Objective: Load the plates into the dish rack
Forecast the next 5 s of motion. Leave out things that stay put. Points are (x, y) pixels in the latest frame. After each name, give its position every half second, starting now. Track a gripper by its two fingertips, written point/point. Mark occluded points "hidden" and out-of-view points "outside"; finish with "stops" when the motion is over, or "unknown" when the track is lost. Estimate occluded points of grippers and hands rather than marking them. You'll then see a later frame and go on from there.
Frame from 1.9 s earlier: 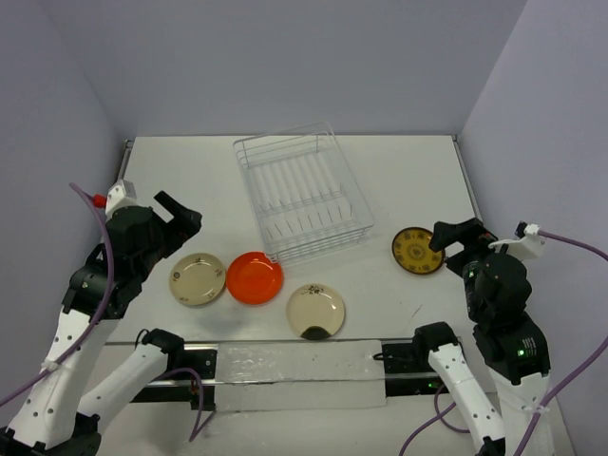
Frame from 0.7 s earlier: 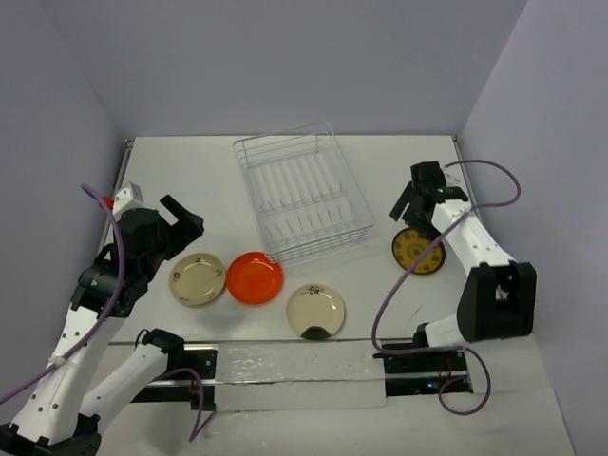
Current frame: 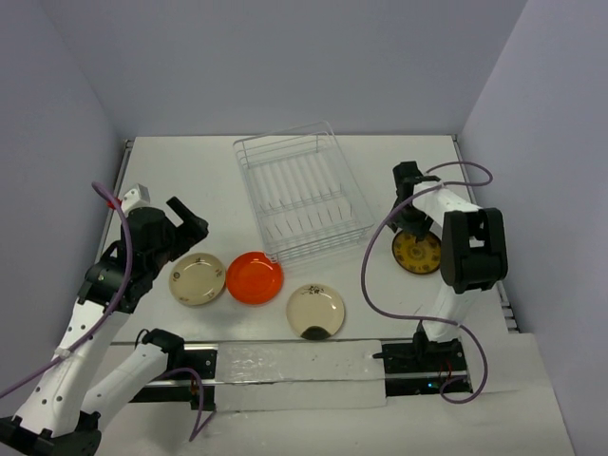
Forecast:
yellow patterned plate: (418, 251) (420, 252) (426, 253) (429, 219) (367, 167) (335, 158) (332, 171) (332, 178) (334, 177) (337, 168) (340, 173)
robot's right gripper: (397, 232)/(417, 241) (397, 236)/(414, 242) (407, 239)/(408, 240) (418, 214)/(419, 214) (367, 148)/(367, 148) (323, 163)/(323, 163) (329, 168)/(329, 168) (333, 172)/(333, 172) (337, 168)/(337, 168) (337, 153)/(338, 153) (344, 158)/(344, 158)

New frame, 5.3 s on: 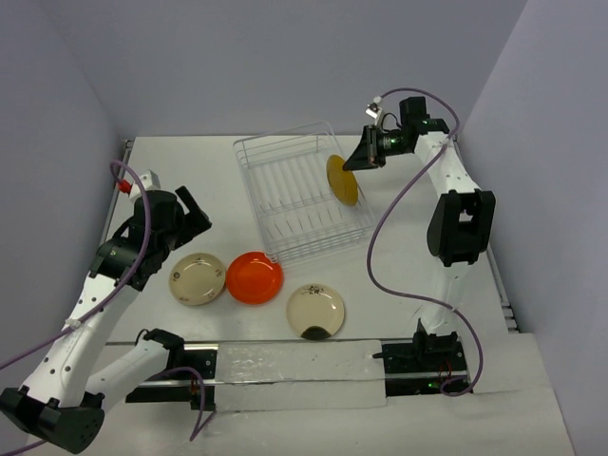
yellow patterned plate: (342, 180) (342, 190) (341, 196) stops
cream plate with dark patch: (315, 312) (315, 312) (315, 312) (315, 312) (315, 312) (315, 312) (315, 312) (317, 309) (319, 303) (303, 287) (302, 224)
robot's left gripper: (174, 233)/(205, 215) (174, 233)/(205, 215) (173, 232)/(203, 214) (171, 239)/(201, 219) (177, 247)/(206, 226) (181, 252)/(210, 231) (181, 252)/(209, 232) (182, 253)/(210, 232) (180, 253)/(209, 233) (178, 249)/(207, 229) (180, 241)/(209, 221)
robot's right gripper: (343, 168)/(343, 169) (345, 182)/(347, 182) (345, 174)/(356, 174) (370, 213)/(399, 213) (319, 299)/(348, 280) (281, 342)/(298, 312) (281, 334)/(291, 317) (291, 328)/(297, 319) (298, 317)/(298, 317) (287, 305)/(287, 305) (295, 221)/(295, 221)

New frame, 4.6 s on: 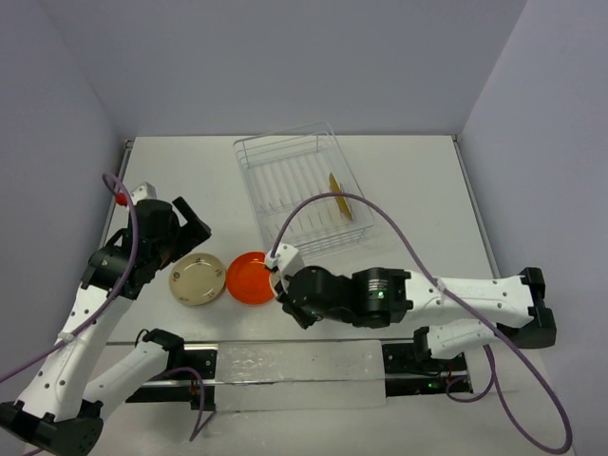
cream plate with dark patch: (297, 281) (303, 203) (313, 178) (319, 180) (323, 187) (329, 197) stops
robot's left gripper: (179, 247)/(208, 227) (180, 240)/(209, 221) (182, 237)/(211, 218) (182, 236)/(212, 217) (182, 236)/(212, 217) (182, 236)/(212, 217) (181, 236)/(211, 217) (181, 238)/(210, 218) (204, 277)/(227, 256) (227, 301)/(245, 282) (222, 299)/(237, 280)
robot's right gripper: (285, 304)/(285, 304) (298, 195)/(298, 195) (305, 171)/(305, 171) (312, 173)/(312, 173) (316, 178)/(316, 178) (314, 183)/(317, 182) (313, 189)/(324, 186) (303, 182)/(321, 171) (322, 227)/(346, 217) (340, 227)/(367, 221) (346, 223)/(377, 219)

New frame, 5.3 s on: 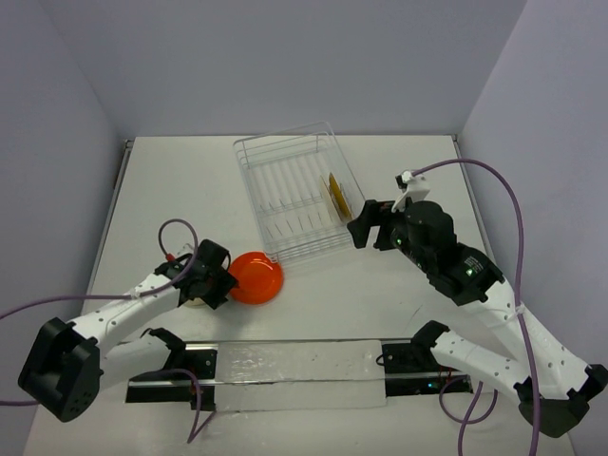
orange plate: (255, 277) (255, 277) (241, 282) (222, 258) (230, 201) (267, 169) (287, 183) (301, 193) (309, 198) (313, 199) (317, 200)
robot's left gripper: (226, 298)/(237, 286) (230, 293)/(233, 290) (214, 305)/(216, 304) (199, 261)/(199, 261) (183, 193)/(183, 193) (237, 156)/(237, 156) (271, 169)/(271, 169) (286, 178)/(286, 178) (293, 183)/(293, 183) (295, 185)/(295, 185) (303, 176)/(316, 175)
robot's right gripper: (349, 224)/(380, 220) (356, 223)/(388, 221) (361, 225)/(393, 223) (361, 226)/(394, 223) (364, 224)/(397, 221) (377, 213)/(411, 214) (386, 209)/(421, 212) (387, 211)/(422, 214) (386, 213)/(420, 215) stops

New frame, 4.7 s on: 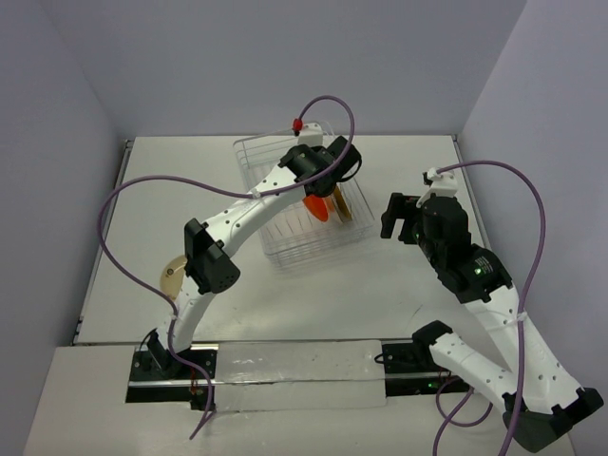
beige plate with small motifs: (189, 279) (189, 279) (189, 279) (189, 279) (189, 279) (189, 279) (188, 265) (185, 248) (229, 200) (268, 170) (287, 181)
robot's left gripper: (298, 183)/(298, 183) (306, 176)/(321, 175) (282, 172)/(318, 167) (160, 256)/(182, 227) (167, 307)/(179, 275) (175, 312)/(181, 285) (176, 291)/(177, 288) (166, 262)/(166, 261) (174, 202)/(175, 202) (244, 170)/(244, 170) (267, 176)/(267, 176)

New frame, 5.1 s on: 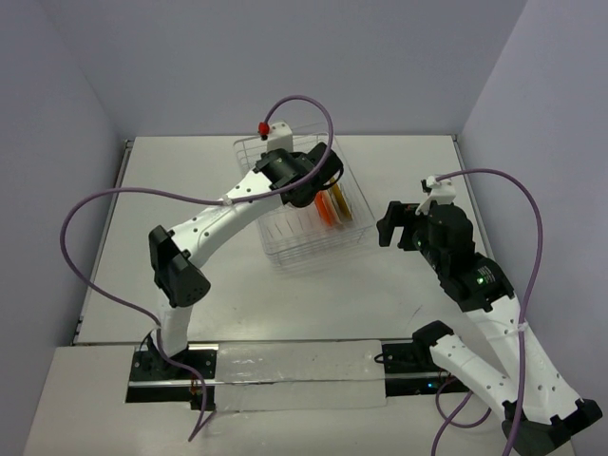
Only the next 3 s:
beige plate with small motifs: (289, 182) (292, 190) (297, 192) (307, 200) (312, 204) stops
robot's left gripper: (270, 180)/(270, 180) (277, 184)/(277, 184) (284, 188)/(284, 188) (298, 186)/(305, 185) (299, 187)/(322, 186) (184, 208)/(214, 186) (165, 226)/(190, 201)
robot's right gripper: (379, 222)/(413, 221) (379, 222)/(413, 222) (379, 224)/(413, 223) (378, 224)/(412, 224) (378, 224)/(412, 224) (388, 220)/(422, 224) (408, 213)/(437, 230)

